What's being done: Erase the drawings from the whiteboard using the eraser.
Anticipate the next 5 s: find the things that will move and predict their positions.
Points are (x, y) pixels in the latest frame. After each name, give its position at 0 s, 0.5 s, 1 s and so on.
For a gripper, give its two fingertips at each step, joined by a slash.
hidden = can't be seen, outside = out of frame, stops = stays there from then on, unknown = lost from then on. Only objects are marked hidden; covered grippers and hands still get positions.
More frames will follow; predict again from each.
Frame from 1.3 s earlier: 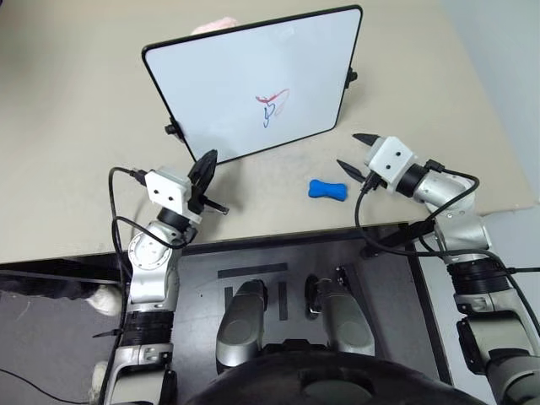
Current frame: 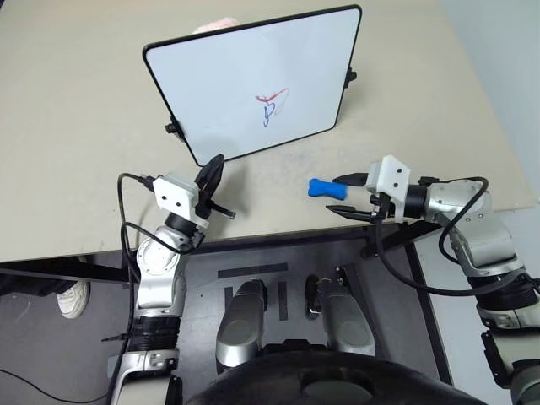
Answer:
blue bone-shaped eraser: (327, 190) (327, 190) (327, 190) (327, 189) (318, 141) (280, 98) (272, 116) (274, 89) (272, 106) (268, 90) (260, 106)
black-framed whiteboard: (257, 84) (257, 84) (257, 84) (257, 84) (254, 83) (254, 81) (252, 78) (247, 77) (241, 77) (236, 76) (235, 78)
right gripper: (332, 180)/(325, 207) (327, 181)/(321, 206) (326, 186)/(322, 199) (326, 189)/(323, 194) (317, 143)/(314, 149) (279, 101)/(277, 107) (271, 118)/(269, 124) (274, 93)/(271, 98) (271, 108)/(269, 114) (267, 93)/(264, 98) (259, 109)/(256, 114)

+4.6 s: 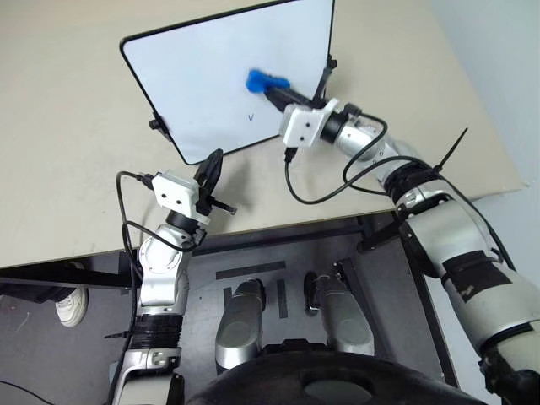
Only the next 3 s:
blue bone-shaped eraser: (267, 83) (258, 112) (254, 117) (265, 77) (277, 134) (299, 168) (308, 182)
right gripper: (267, 87)/(263, 92) (257, 114)/(255, 120) (254, 119)/(252, 125) (265, 83)/(262, 88) (276, 134)/(274, 142) (300, 153)/(297, 178) (310, 151)/(306, 190)

